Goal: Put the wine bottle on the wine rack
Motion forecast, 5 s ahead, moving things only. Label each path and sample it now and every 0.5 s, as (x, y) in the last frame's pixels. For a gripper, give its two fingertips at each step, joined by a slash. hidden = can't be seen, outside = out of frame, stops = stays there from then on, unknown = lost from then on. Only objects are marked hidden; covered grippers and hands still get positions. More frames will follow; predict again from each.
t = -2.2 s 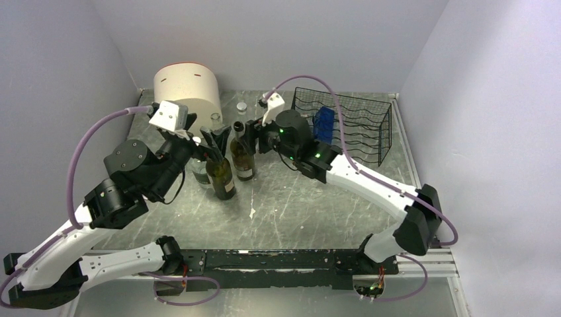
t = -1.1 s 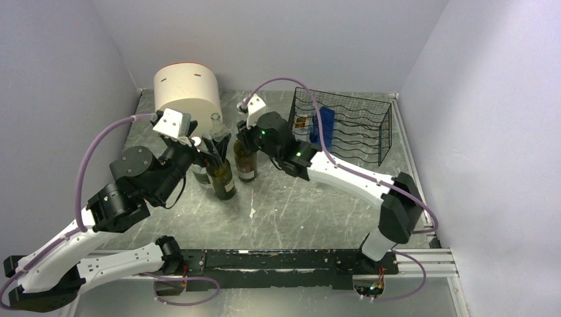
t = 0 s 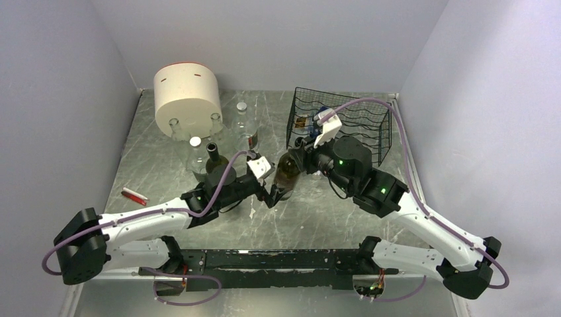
wine bottle with brown label: (288, 171) (292, 166) (294, 163) (294, 148) (298, 140) (299, 138) (297, 138) (295, 138) (298, 133) (315, 122) (334, 136)
robot's left gripper: (275, 164)/(290, 187) (285, 162)/(298, 184) (288, 159)/(300, 181) (290, 135)/(300, 160) (302, 123)/(302, 142) (305, 126)/(303, 140) (305, 127)/(302, 141) (304, 127)/(300, 142) (299, 117)/(299, 137) (288, 112)/(298, 136) (274, 117)/(297, 136)
robot's right gripper: (291, 148)/(299, 144) (296, 149)/(303, 145) (300, 149)/(308, 144) (311, 150)/(327, 140) (324, 154)/(343, 146) (315, 176)/(335, 168) (304, 178)/(320, 172) (306, 178)/(315, 174) (309, 168)/(318, 165) (323, 158)/(333, 157) (329, 170)/(339, 171)

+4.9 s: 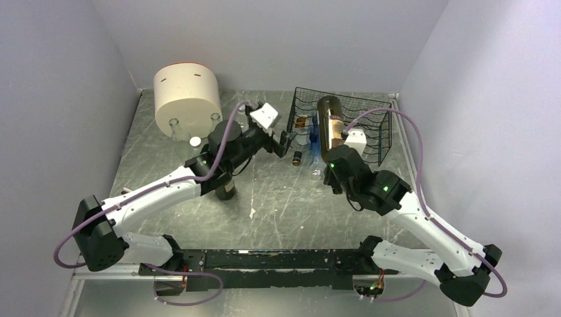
wine bottle with brown label: (332, 133) (345, 156) (349, 173) (349, 171) (348, 162) (345, 147) (346, 141) stops
robot's left gripper: (275, 113)/(297, 133) (263, 143)/(284, 158) (262, 144)/(281, 161) (260, 144)/(278, 163) (259, 143)/(276, 164) (259, 143)/(276, 163) (259, 143)/(276, 164) (261, 142)/(278, 163) (260, 141)/(277, 162) (240, 125)/(264, 142) (197, 109)/(228, 121)
robot's right gripper: (328, 170)/(337, 171) (339, 186)/(348, 188) (343, 200)/(352, 202) (339, 194)/(347, 197) (341, 185)/(349, 187) (339, 170)/(347, 171) (340, 161)/(348, 163) (339, 157)/(351, 159) (342, 147)/(360, 152) (326, 145)/(345, 147) (257, 166)/(271, 155)

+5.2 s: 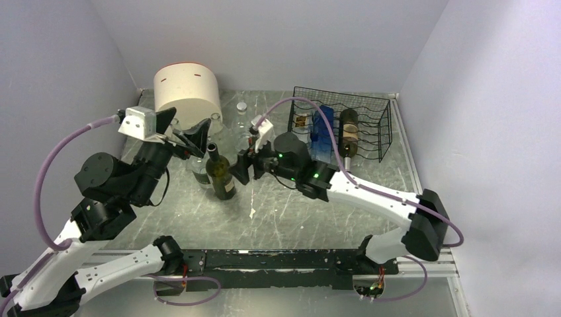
green wine bottle with white label: (221, 175) (221, 175) (233, 179) (255, 177) (276, 176) (279, 175) (279, 173) (280, 171) (280, 166) (287, 155) (297, 145)
robot's left gripper: (177, 107)/(210, 117) (166, 107)/(200, 116) (167, 108)/(201, 116) (202, 120)/(233, 132) (248, 164)/(266, 185) (268, 173)/(281, 196) (271, 166)/(285, 188) (275, 166)/(287, 188) (275, 161)/(284, 182) (288, 139)/(291, 159) (307, 131)/(302, 146)
robot's right gripper: (227, 168)/(242, 154) (204, 155)/(215, 145) (210, 154)/(217, 147) (250, 155)/(258, 150) (283, 148)/(292, 145) (283, 150)/(292, 147) (282, 151)/(290, 148) (282, 154)/(291, 151) (289, 155)/(308, 144) (314, 165)/(334, 155) (319, 179)/(339, 170)

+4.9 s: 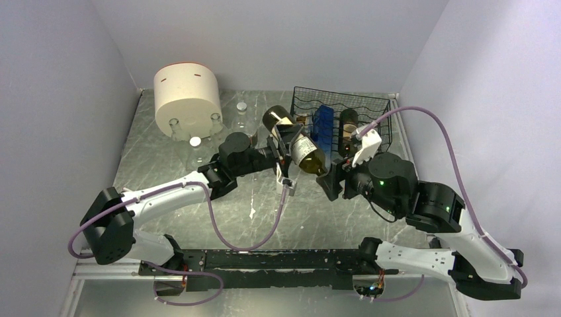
green wine bottle with white label: (297, 143) (296, 146) (294, 147) (293, 145) (308, 137) (340, 131) (363, 141) (372, 154) (375, 154) (379, 160) (377, 172)
robot's left gripper: (304, 128)/(302, 145) (308, 135)/(301, 149) (307, 135)/(298, 150) (305, 135)/(297, 151) (307, 125)/(303, 148) (293, 126)/(305, 155) (270, 148)/(288, 166) (259, 149)/(278, 167) (260, 155)/(279, 175) stops
robot's right gripper: (318, 178)/(338, 168) (310, 182)/(326, 175) (303, 185)/(316, 180) (306, 185)/(315, 182) (319, 175)/(329, 173) (334, 170)/(344, 170) (354, 173)/(362, 175) (362, 181)/(370, 185) (364, 176)/(371, 180) (365, 185)/(373, 190) (364, 195)/(371, 200)

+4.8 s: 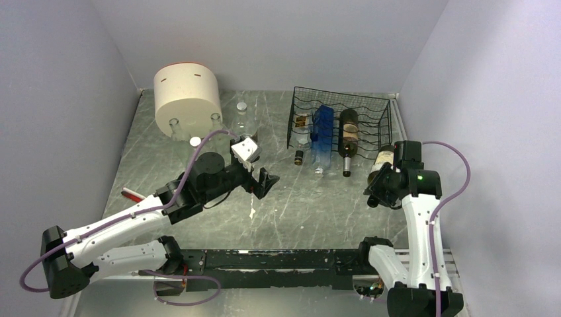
green wine bottle with white label: (381, 170) (369, 175) (366, 166) (366, 160) (367, 147) (368, 142) stops
robot's left gripper: (260, 157)/(279, 177) (259, 158)/(278, 177) (258, 157)/(278, 176) (258, 157)/(277, 177) (259, 156)/(279, 176) (260, 156)/(280, 176) (260, 155)/(280, 175) (259, 154)/(279, 173) (254, 140)/(279, 155) (238, 117)/(267, 129) (185, 104)/(219, 112)
robot's right gripper: (367, 193)/(374, 198) (357, 195)/(364, 200) (357, 190)/(365, 194) (357, 183)/(364, 186) (359, 174)/(366, 176) (365, 166)/(373, 166) (366, 154)/(379, 155) (371, 143)/(386, 146) (373, 125)/(387, 134) (320, 133)/(333, 136) (245, 144)/(258, 140)

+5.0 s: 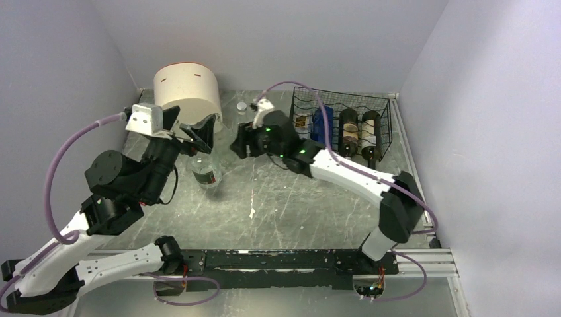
clear bottle with dark label and white cap: (203, 167) (203, 167) (203, 167) (213, 172) (228, 183) (240, 191) (244, 195) stops
robot's left gripper: (180, 105)/(214, 113) (162, 110)/(196, 115) (157, 112)/(191, 115) (166, 112)/(200, 115) (195, 117)/(228, 120) (214, 132)/(241, 134) (220, 167)/(244, 167) (224, 175)/(246, 175) (227, 175)/(247, 174) (230, 174)/(246, 173) (231, 172)/(245, 172)
robot's right gripper: (231, 147)/(244, 141) (191, 148)/(207, 140) (192, 149)/(201, 144) (208, 158)/(216, 152) (243, 183)/(250, 177) (264, 205)/(271, 200) (270, 221)/(277, 216) (274, 225)/(280, 220) (273, 226)/(281, 220) (262, 218)/(272, 210) (264, 217)/(271, 212)

